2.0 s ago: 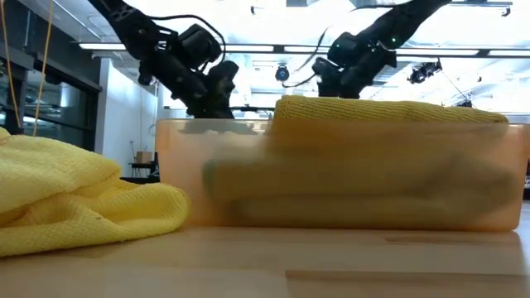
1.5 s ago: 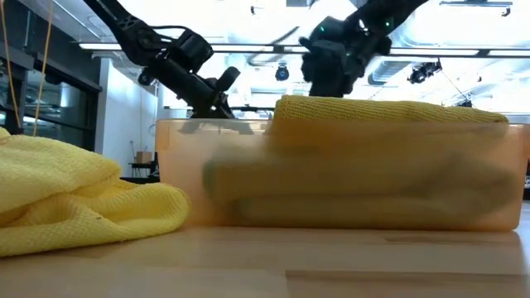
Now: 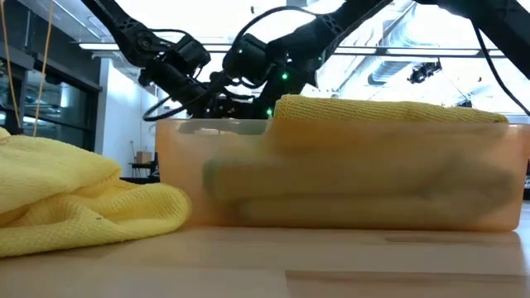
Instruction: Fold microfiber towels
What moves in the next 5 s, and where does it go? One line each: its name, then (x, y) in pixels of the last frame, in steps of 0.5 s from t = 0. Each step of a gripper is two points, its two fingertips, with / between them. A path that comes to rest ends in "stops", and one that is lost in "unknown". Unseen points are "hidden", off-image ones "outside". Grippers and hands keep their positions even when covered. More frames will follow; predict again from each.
robot's left gripper: (235, 133)/(235, 133) (228, 124)/(228, 124) (232, 123)/(232, 123) (232, 125)/(232, 125) (228, 123)/(228, 123) (224, 90)/(224, 90) (206, 90)/(206, 90) (217, 135)/(217, 135) (227, 183)/(227, 183) (226, 180)/(226, 180) (228, 179)/(228, 179)
robot's right gripper: (235, 173)/(236, 172) (270, 141)/(270, 141) (235, 179)/(234, 170) (245, 187)/(243, 179) (248, 142)/(249, 141) (306, 89)/(306, 89) (330, 113)/(330, 113) (359, 170)/(359, 170) (352, 171)/(352, 172) (342, 145)/(350, 154) (347, 150)/(363, 155)

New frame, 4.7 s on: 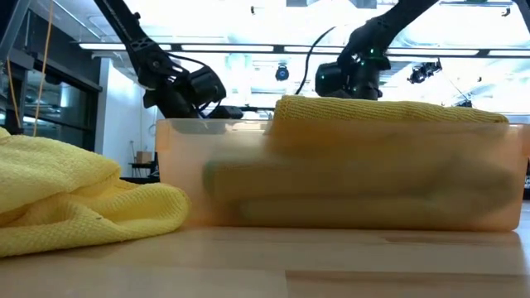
dark green microfiber towel: hidden hidden hidden hidden (275, 137) (275, 128) (274, 118) (272, 120) (270, 127) (270, 123) (233, 121)
robot's left gripper: (227, 179)/(227, 179) (228, 179)/(228, 179) (228, 179)/(228, 179) (230, 165)/(230, 165) (232, 95)/(232, 95) (203, 81)/(203, 81) (206, 53)/(206, 53) (194, 61)/(194, 61) (183, 79)/(183, 79) (190, 76)/(190, 76) (186, 53)/(186, 53)
robot's right gripper: (350, 153)/(362, 160) (343, 152)/(360, 156) (345, 160)/(360, 163) (348, 149)/(348, 149) (347, 108)/(347, 108) (349, 80)/(349, 80) (345, 51)/(345, 51) (349, 54)/(349, 54) (349, 62)/(349, 62) (345, 72)/(345, 72) (352, 62)/(352, 62)

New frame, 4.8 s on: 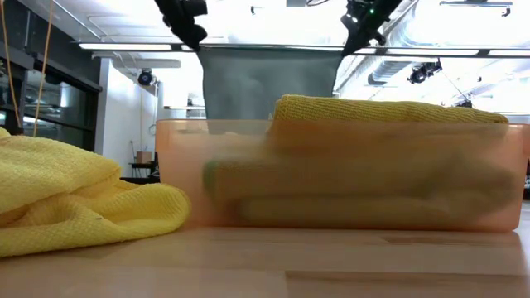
dark green microfiber towel: (270, 116) (177, 128) (210, 118) (242, 117) (228, 140) (197, 149) (180, 149) stops
robot's left gripper: (194, 52)/(194, 52) (188, 62)/(188, 62) (222, 42)/(222, 42) (244, 16)/(244, 16) (222, 74)/(222, 74) (168, 94)/(168, 94) (189, 85)/(189, 85) (183, 88)/(183, 88) (187, 88)/(187, 88) (192, 87)/(192, 87) (193, 87)/(193, 87)
robot's right gripper: (347, 58)/(347, 58) (365, 73)/(365, 73) (350, 66)/(350, 66) (347, 63)/(347, 63) (336, 73)/(336, 73) (335, 75)/(335, 75) (316, 73)/(317, 74) (253, 116)/(253, 125) (183, 156)/(187, 158) (174, 189)/(176, 186) (179, 197)/(180, 197)

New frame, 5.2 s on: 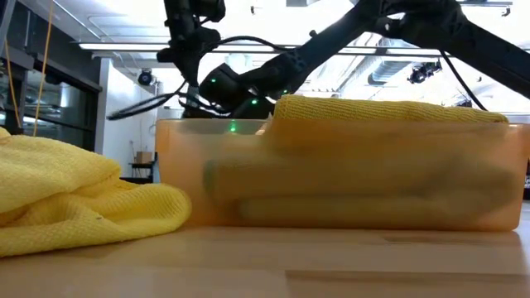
dark green microfiber towel: (184, 149) (202, 151) (243, 147) (255, 133) (267, 119) (259, 115) (258, 110) (264, 115) (268, 129) (263, 142) (260, 155)
robot's left gripper: (193, 87)/(193, 87) (187, 90)/(187, 90) (200, 89)/(200, 89) (207, 66)/(207, 66) (192, 59)/(192, 59) (190, 50)/(190, 50) (190, 30)/(190, 30) (190, 38)/(190, 38) (189, 75)/(189, 75) (179, 79)/(179, 79) (149, 132)/(149, 132)
robot's right gripper: (188, 194)/(189, 194) (255, 152)/(255, 152) (308, 95)/(308, 95) (335, 64)/(335, 64) (335, 43)/(335, 43) (332, 49)/(332, 49) (335, 52)/(335, 52) (340, 47)/(340, 47) (344, 57)/(344, 57) (351, 80)/(351, 80) (372, 112)/(372, 112)

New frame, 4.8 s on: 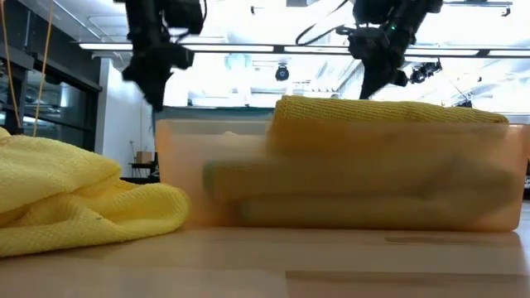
dark green microfiber towel: (258, 152) (262, 158) (265, 164) (265, 170) hidden hidden hidden hidden hidden hidden hidden
robot's left gripper: (158, 112)/(158, 112) (141, 144)/(141, 144) (135, 131)/(135, 131) (148, 135)/(148, 135) (180, 154)/(180, 154) (187, 163)/(188, 163) (188, 161)/(188, 161) (184, 160)/(187, 160) (186, 137)/(192, 138) (169, 168)/(163, 169) (174, 174)/(167, 176)
robot's right gripper: (361, 98)/(361, 98) (387, 131)/(387, 131) (402, 121)/(402, 121) (386, 123)/(386, 123) (376, 147)/(376, 147) (371, 160)/(371, 160) (367, 160)/(367, 160) (362, 158)/(364, 158) (351, 136)/(362, 140) (357, 123)/(365, 129) (357, 123)/(365, 129)

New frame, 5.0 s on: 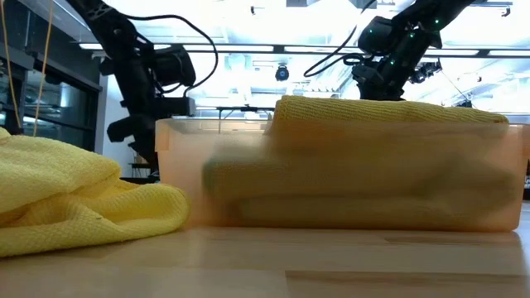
robot's left gripper: (174, 174)/(167, 176) (164, 191)/(155, 194) (162, 192)/(152, 195) (156, 194)/(155, 195) (156, 195)/(155, 195) (156, 195)/(155, 195) (154, 195)/(154, 195) (142, 182)/(142, 182) (158, 165)/(158, 165) (176, 162)/(176, 162) (176, 161)/(176, 161)
robot's right gripper: (357, 123)/(365, 129) (357, 123)/(365, 129) (358, 124)/(366, 129) (377, 139)/(378, 147) (381, 177)/(371, 178) (385, 198)/(374, 193) (383, 197)/(383, 197) (393, 181)/(393, 181) (373, 156)/(373, 156) stops

